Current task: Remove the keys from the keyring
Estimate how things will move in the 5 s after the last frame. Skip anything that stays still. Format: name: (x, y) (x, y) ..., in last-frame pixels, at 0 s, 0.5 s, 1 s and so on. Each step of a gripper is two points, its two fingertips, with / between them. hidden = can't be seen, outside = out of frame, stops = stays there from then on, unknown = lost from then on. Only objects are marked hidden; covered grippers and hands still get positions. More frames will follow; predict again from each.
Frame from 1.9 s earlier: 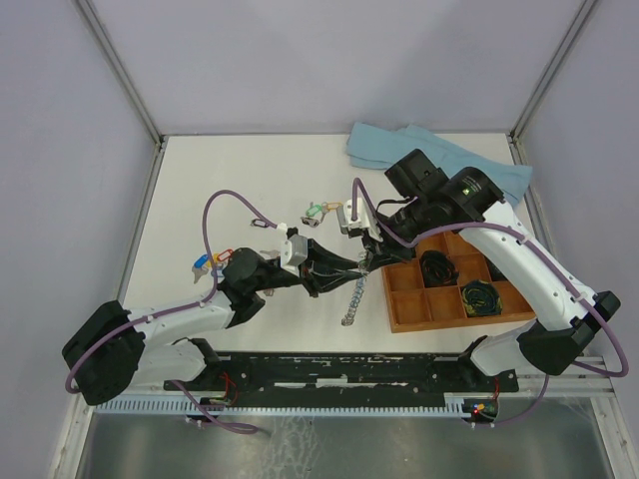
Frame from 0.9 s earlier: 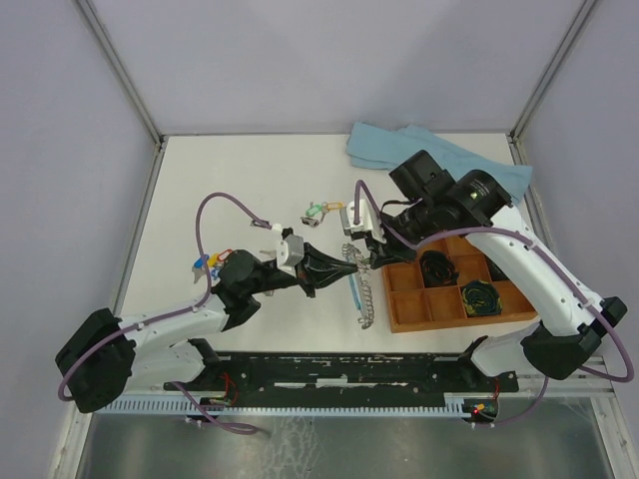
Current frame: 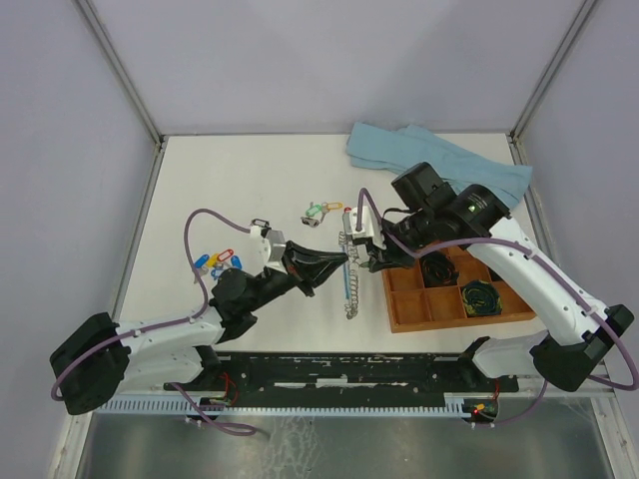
large metal keyring with blue handle: (349, 275) (348, 272) (357, 274) (362, 280) (362, 283) (363, 287) (365, 288) (365, 287) (364, 286) (361, 285) (355, 286)
robot's left gripper: (347, 254)/(347, 254) (344, 251)/(344, 251) (340, 254)/(346, 262) (339, 266)/(345, 282) (357, 278)/(360, 288) (357, 271)/(361, 282) (358, 267)/(362, 279) (360, 266)/(364, 277) (363, 270)/(364, 273) (363, 272)/(363, 272) (356, 273)/(356, 273)

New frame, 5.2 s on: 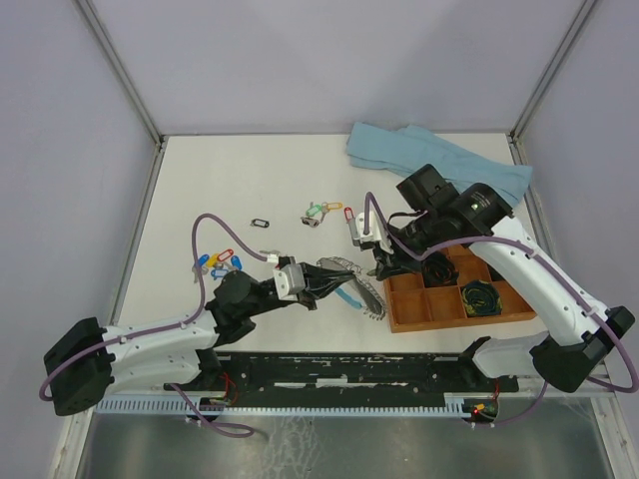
large metal keyring with blue handle: (352, 287) (348, 284) (341, 282) (337, 284) (341, 280) (343, 278) (339, 280) (347, 287) (353, 282) (357, 287) (361, 290)
key with green tag: (374, 271) (371, 272) (366, 271) (361, 275) (363, 271) (361, 274) (359, 276) (365, 269) (369, 265) (370, 265) hidden
robot's left gripper: (355, 272)/(355, 272) (354, 265)/(354, 265) (352, 261)/(352, 261) (350, 261)/(350, 261) (348, 261)/(348, 261) (350, 259)/(350, 259) (349, 261)/(349, 261) (345, 260)/(345, 260) (350, 263)/(350, 263) (343, 263)/(348, 273) (352, 259)/(360, 281)
robot's right gripper: (377, 276)/(377, 276) (373, 277)/(373, 277) (367, 277)/(367, 277) (363, 281)/(363, 281) (366, 275)/(366, 275) (363, 281)/(363, 281) (360, 283)/(360, 283) (367, 276)/(367, 276) (369, 274)/(369, 274) (375, 270)/(375, 270) (380, 263)/(380, 263)

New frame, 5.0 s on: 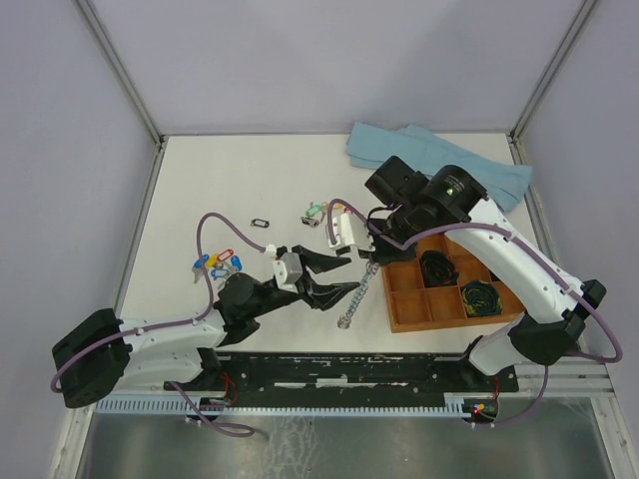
large metal keyring with blue handle: (360, 290) (369, 282) (372, 280) (363, 288) (370, 283) (361, 283) (358, 283) (360, 281) (360, 283) (364, 292) (354, 286)
robot's left gripper: (351, 260)/(359, 282) (358, 255)/(364, 271) (366, 254)/(370, 266) (374, 260)/(374, 260) (373, 259)/(373, 259) (365, 258)/(365, 258) (363, 258)/(363, 258) (366, 251)/(370, 261) (372, 263)/(373, 263) (366, 264)/(366, 264) (360, 258)/(360, 258)
robot's right gripper: (380, 263)/(380, 263) (379, 262)/(379, 262) (378, 264)/(378, 264) (379, 265)/(379, 265) (379, 265)/(378, 264) (373, 267)/(371, 263) (372, 264)/(372, 264) (376, 269)/(376, 269) (379, 269)/(379, 269) (378, 270)/(376, 261) (374, 278)/(370, 258)

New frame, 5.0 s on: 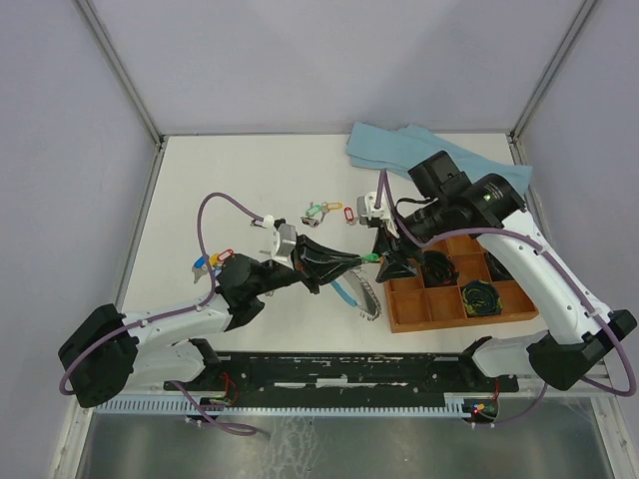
key with green tag: (371, 257) (370, 257) (373, 261) (374, 263) (374, 263) (368, 263) (358, 249) (360, 246) (363, 245) stops
robot's left gripper: (360, 258)/(360, 258) (360, 257)/(360, 257) (365, 251)/(368, 265) (372, 262)/(373, 270) (375, 267)/(375, 267) (365, 267)/(365, 267) (360, 253)/(360, 253) (360, 250)/(360, 250) (364, 251)/(364, 251) stops
robot's right gripper: (376, 279)/(372, 258) (369, 263)/(369, 263) (375, 268)/(375, 268) (377, 268)/(377, 268) (377, 271)/(377, 269) (387, 272)/(385, 256) (367, 264)/(366, 260) (372, 276)/(371, 274) (364, 273)/(363, 270) (363, 270)/(362, 264) (364, 273)/(362, 260)

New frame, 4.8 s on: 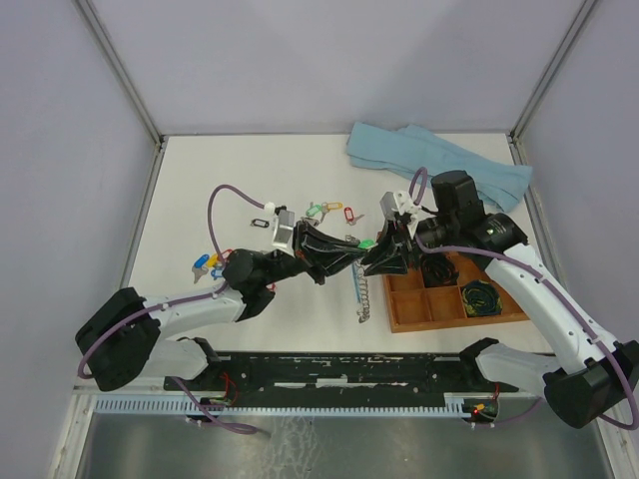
large metal keyring with blue handle: (359, 279) (360, 278) (362, 278) (362, 276) (358, 276) (352, 277) (344, 273) (346, 272) (351, 269) (346, 266) (346, 262)
key with green tag: (367, 243) (368, 244) (370, 244) (370, 243) (362, 242) (349, 241) (343, 238) (347, 233) (351, 229) (352, 224) (353, 220)
robot's left gripper: (367, 249)/(367, 249) (368, 249)/(368, 249) (369, 249)/(369, 249) (370, 249)/(370, 249) (364, 248)/(364, 248) (350, 246)/(350, 246) (345, 245)/(345, 245) (348, 237)/(348, 237) (352, 236)/(352, 236) (353, 231)/(353, 231) (354, 227)/(354, 227)
robot's right gripper: (363, 271)/(361, 263) (367, 274)/(363, 256) (363, 267)/(361, 255) (361, 263)/(361, 259) (362, 259)/(362, 259) (358, 256)/(358, 256) (358, 256)/(358, 256) (360, 268)/(359, 264) (367, 267)/(364, 255) (360, 252)/(360, 239) (355, 248)/(356, 237)

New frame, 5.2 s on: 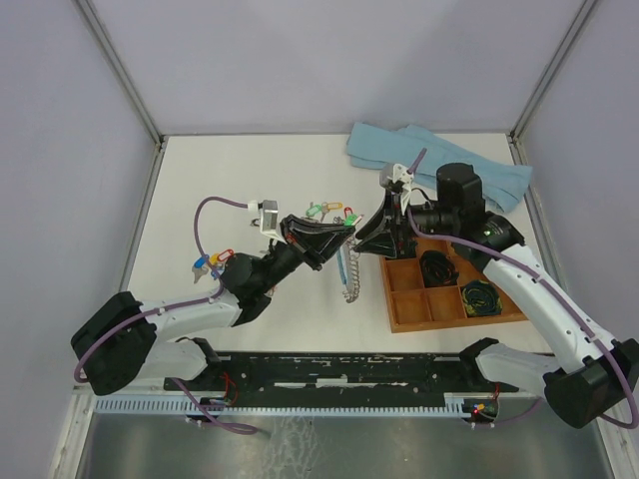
large metal keyring with blue handle: (347, 260) (348, 260) (350, 258) (344, 260) (348, 261) (349, 263) (340, 268) (342, 268) (344, 267) (344, 267) (339, 274)
key with green tag: (352, 220) (353, 220) (351, 219) (341, 221) (338, 223) (340, 226) (342, 228) (347, 228) stops
robot's left gripper: (354, 226)/(354, 226) (355, 226)/(355, 226) (352, 224)/(352, 224) (338, 228)/(338, 228) (338, 228)/(338, 228) (341, 231)/(341, 231) (343, 234)/(343, 234) (348, 235)/(348, 235) stops
robot's right gripper: (354, 247)/(355, 237) (353, 245)/(353, 240) (354, 240)/(354, 240) (350, 234)/(350, 234) (350, 229)/(350, 229) (355, 215)/(355, 215) (362, 240)/(363, 223) (360, 272)/(357, 250) (353, 262)/(352, 249) (347, 256)/(347, 248) (347, 250)/(347, 250)

